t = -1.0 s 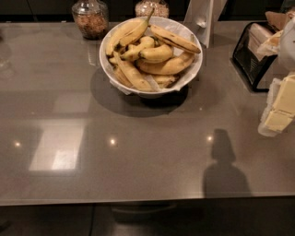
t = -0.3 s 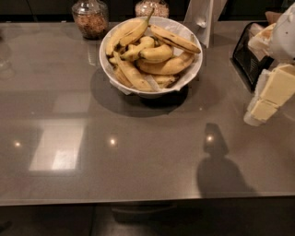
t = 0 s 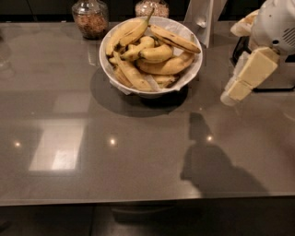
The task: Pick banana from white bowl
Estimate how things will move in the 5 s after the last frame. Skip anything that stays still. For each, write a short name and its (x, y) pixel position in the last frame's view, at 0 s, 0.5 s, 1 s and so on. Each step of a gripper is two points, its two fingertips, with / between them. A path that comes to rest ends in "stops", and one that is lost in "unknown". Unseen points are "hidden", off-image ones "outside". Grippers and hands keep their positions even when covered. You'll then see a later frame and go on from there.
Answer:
robot gripper: (226, 100)/(232, 30) (201, 75)/(213, 15) (188, 59)/(203, 6) (180, 52)/(197, 4) (172, 45)/(190, 2) (173, 45)/(186, 11) (175, 50)/(184, 23) (173, 52)/(181, 27) (171, 55)/(177, 32) (171, 50)/(176, 30) (171, 45)/(175, 28)

